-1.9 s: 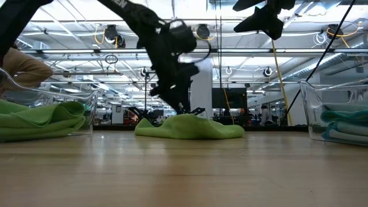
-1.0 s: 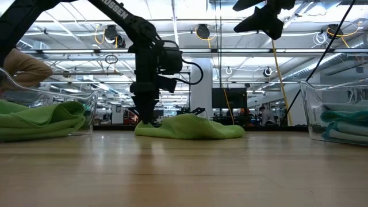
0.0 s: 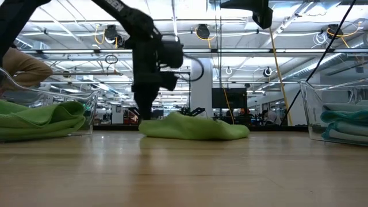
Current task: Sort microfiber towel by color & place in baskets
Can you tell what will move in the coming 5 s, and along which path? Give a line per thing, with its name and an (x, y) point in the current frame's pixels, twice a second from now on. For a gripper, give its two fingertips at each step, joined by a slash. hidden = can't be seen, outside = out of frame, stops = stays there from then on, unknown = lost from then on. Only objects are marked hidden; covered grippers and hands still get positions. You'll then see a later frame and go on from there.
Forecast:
green microfiber towel: (194, 128) (193, 127) (193, 127) (192, 126) (190, 126) (188, 126) (192, 112) (197, 91) (202, 60) (206, 28) (204, 16)
robot's left gripper: (147, 123)/(147, 123) (162, 110)/(162, 110) (155, 110)/(156, 110) (169, 107)/(170, 107) (163, 108)/(164, 107) (147, 111)/(147, 111) (147, 98)/(148, 98) (158, 59)/(159, 59) (169, 20)/(169, 20) outside outside
robot's right gripper: outside/(220, 9) (222, 2)/(223, 19) (230, 64)/(231, 70) (206, 115)/(206, 117) (178, 121)/(179, 122) (183, 120)/(184, 121) (190, 109)/(190, 109) (197, 57)/(197, 57) (206, 27)/(206, 27) outside outside

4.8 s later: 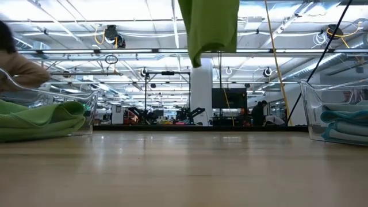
green microfiber towel: (209, 9) (195, 27) (181, 45) (181, 61) (186, 70) hidden hidden hidden (191, 25) (178, 56) (185, 40)
robot's left gripper: outside outside outside outside (168, 11)/(168, 11) outside (160, 59)/(160, 58) outside outside outside outside
robot's right gripper: outside outside outside (206, 17)/(206, 18) (207, 24)/(207, 24) outside (233, 73)/(233, 73) outside outside outside outside

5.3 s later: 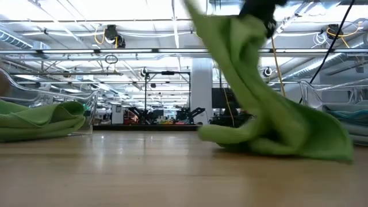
green microfiber towel: (266, 106) (251, 99) (251, 99) (243, 96) (236, 93) (225, 86) (211, 76) (197, 66) (185, 69) (174, 81) (180, 101)
robot's left gripper: outside (175, 26)/(176, 21) (209, 32)/(214, 16) (198, 63)/(200, 52) (192, 54)/(192, 54) (201, 21)/(201, 21) outside outside outside outside (154, 62)/(154, 62)
robot's right gripper: (231, 19)/(231, 20) (235, 35)/(235, 35) (233, 34)/(233, 34) (228, 21)/(228, 21) (233, 31)/(233, 34) (228, 38)/(227, 43) (228, 42)/(228, 42) (222, 18)/(222, 18) outside outside (228, 60)/(228, 60)

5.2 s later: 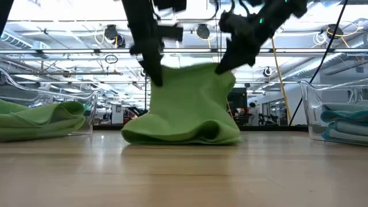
green microfiber towel: (186, 110) (185, 116) (184, 102) (179, 115) (181, 132) (181, 132) (178, 130) (134, 115) (79, 97) (44, 88) (37, 92)
robot's left gripper: (156, 85)/(155, 85) (161, 97)/(161, 97) (147, 75)/(147, 75) (130, 104)/(127, 104) (144, 96)/(141, 93) (158, 121)/(159, 118) (150, 148)/(150, 150) (130, 109)/(130, 109) (61, 58)/(62, 58) outside outside
robot's right gripper: (219, 76)/(219, 76) (221, 94)/(221, 94) (228, 83)/(228, 83) (217, 119)/(219, 123) (210, 55)/(214, 78) (214, 57)/(219, 78) (216, 59)/(221, 80) (216, 60)/(220, 80) stops

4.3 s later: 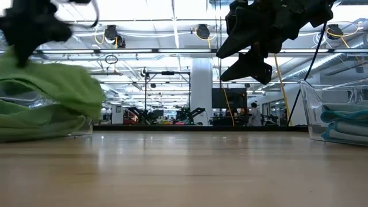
green microfiber towel: (46, 86) (40, 90) (34, 94) (30, 97) stops
robot's left gripper: (21, 66)/(21, 66) outside outside (32, 55)/(46, 44) (113, 12)/outside (117, 9)/outside (117, 8)/outside outside outside outside outside
robot's right gripper: (216, 62)/(220, 81) (216, 62)/(220, 81) (210, 54)/(216, 73) outside/(216, 7) outside outside outside outside outside outside/(284, 2) outside

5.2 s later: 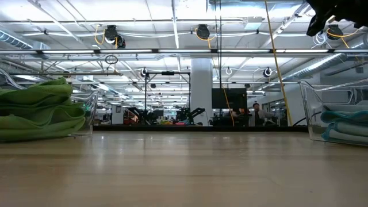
robot's left gripper: outside outside outside (89, 19)/outside (94, 38)/(83, 24) (96, 61)/(85, 50) (96, 63)/(85, 53) (96, 60)/(86, 50) stops
robot's right gripper: outside outside (292, 8)/(290, 11) (290, 20)/(288, 24) (290, 58)/(288, 60) stops

